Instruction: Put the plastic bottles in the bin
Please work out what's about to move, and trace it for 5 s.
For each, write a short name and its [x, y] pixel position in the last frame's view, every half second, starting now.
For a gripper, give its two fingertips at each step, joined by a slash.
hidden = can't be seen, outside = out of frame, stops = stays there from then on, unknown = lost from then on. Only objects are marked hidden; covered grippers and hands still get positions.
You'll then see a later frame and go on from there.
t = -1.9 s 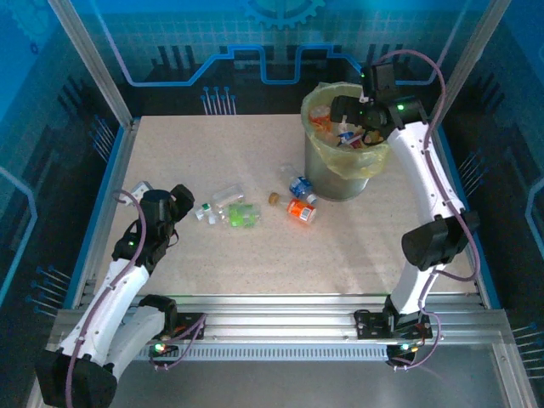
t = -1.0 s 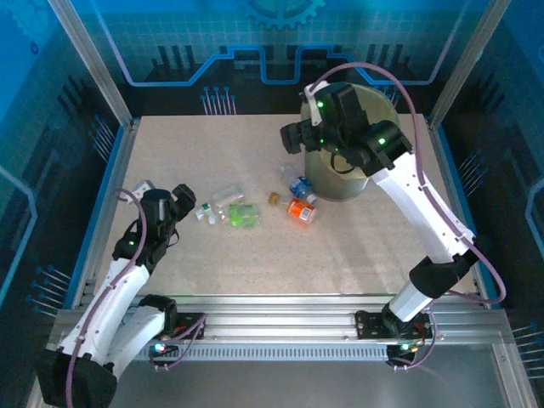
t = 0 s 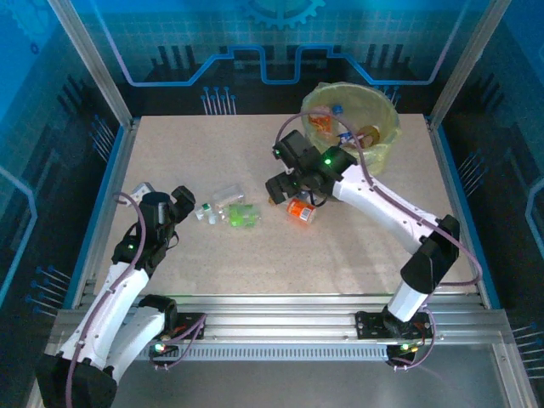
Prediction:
orange-label bottle with gold cap: [294, 207] [294, 207] [294, 207] [290, 210] [286, 213] [286, 213] [289, 208] [291, 185] [302, 168] [324, 149] [348, 128]
robot's right gripper: [277, 184]/[308, 171] [281, 207]/[303, 193] [281, 208]/[298, 195] [281, 211]/[297, 198] [279, 216]/[295, 203] [280, 218]/[293, 209] [281, 213]/[295, 204] [279, 188]/[296, 181] [287, 170]/[306, 164] [319, 148]/[338, 146] [342, 129]/[361, 131]

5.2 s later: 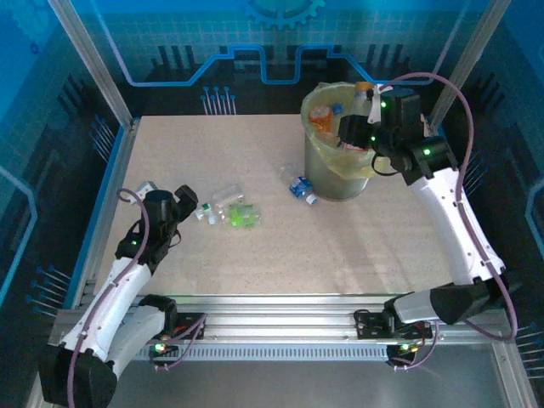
orange-label bottle with gold cap: [358, 119] [362, 111] [364, 110] [365, 114] [364, 116] [364, 119] [365, 122] [367, 126] stops
robot's right gripper: [348, 119]/[366, 122] [353, 108]/[371, 112] [358, 108]/[376, 112] [361, 111]/[379, 114] [359, 115]/[385, 116] [362, 115]/[388, 114] [350, 105]/[385, 104] [297, 138]/[330, 126] [259, 185]/[286, 166] [244, 218]/[262, 193] [233, 217]/[249, 193]

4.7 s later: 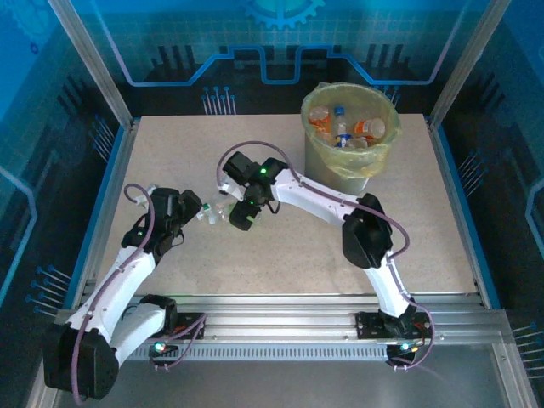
green-label bottle: [237, 216] [237, 216] [235, 218] [237, 224] [237, 227] [236, 229] [246, 210] [292, 150] [333, 111] [342, 110] [347, 116]
robot's right gripper: [239, 217]/[256, 192] [231, 220]/[246, 195] [230, 228]/[243, 203] [238, 240]/[248, 218] [229, 237]/[239, 215] [229, 237]/[235, 223] [237, 229]/[243, 217] [276, 137]/[288, 127] [322, 84]/[337, 78] [344, 89]/[359, 84] [348, 109]/[361, 103]

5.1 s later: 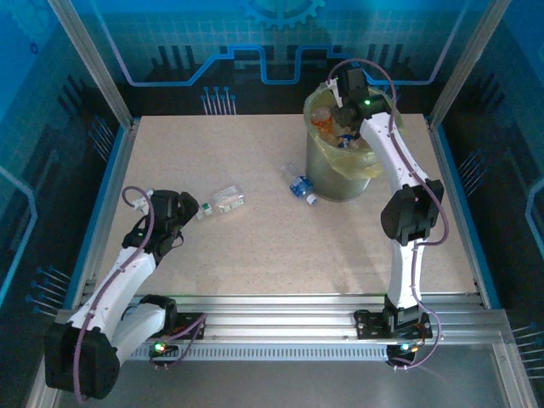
blue-label bottle with white cap: [298, 184] [298, 184] [298, 184] [298, 184] [298, 184] [298, 184] [296, 184] [293, 188] [288, 190] [283, 175] [297, 136]
robot's right gripper: [348, 110]/[361, 104] [342, 112]/[364, 101] [331, 99]/[356, 90] [287, 129]/[316, 113] [270, 171]/[296, 152] [271, 183]/[292, 165] [277, 180]/[296, 164] [278, 185]/[296, 171] [277, 186]/[289, 176] [260, 174]/[272, 163] [290, 102]/[310, 93]

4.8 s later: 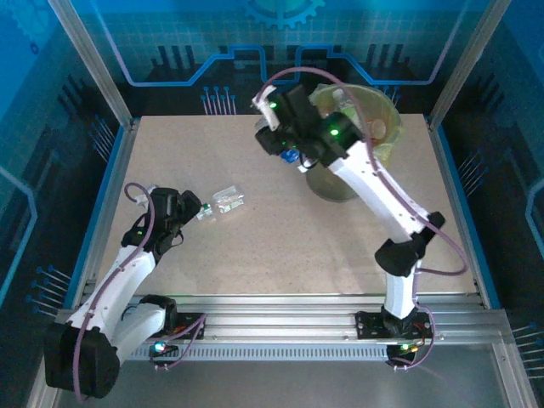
blue-label bottle with white cap: [281, 147] [321, 121] [354, 101] [360, 111] [365, 118] [368, 121] [371, 123] [371, 123] stops
robot's right gripper: [266, 129]/[283, 118] [335, 79]/[355, 74] [348, 79]/[367, 76] [363, 86]/[381, 84] [359, 99]/[377, 96] [358, 101]/[386, 99] [355, 98]/[388, 95] [360, 95]/[383, 93] [365, 96]/[386, 95] [362, 99]/[385, 98] [357, 95]/[392, 94]

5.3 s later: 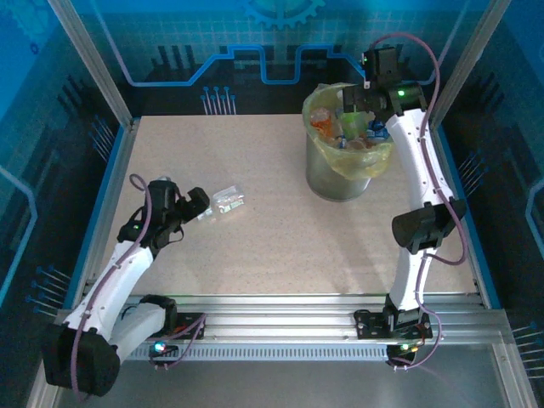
clear bottle with green neck band: [223, 202] [223, 202] [223, 202] [223, 201] [223, 200] [242, 153] [276, 126] [312, 108] [336, 100] [340, 108] [344, 115]
robot's left gripper: [173, 210]/[199, 194] [189, 184]/[219, 188] [206, 185]/[230, 199] [212, 191]/[231, 204] [217, 195]/[230, 202] [234, 149]/[250, 151] [282, 107]/[296, 104] [319, 88]/[333, 83] [333, 102]/[346, 98] [331, 103]/[350, 97] [325, 100]/[346, 95]
robot's right gripper: [356, 93]/[392, 92] [351, 108]/[388, 106] [354, 125]/[392, 126] [356, 128]/[394, 130] [354, 130]/[392, 132] [359, 133]/[398, 136] [361, 133]/[400, 137] [367, 130]/[406, 136] [371, 123]/[410, 132] [366, 109]/[401, 119] [374, 100]/[407, 114]

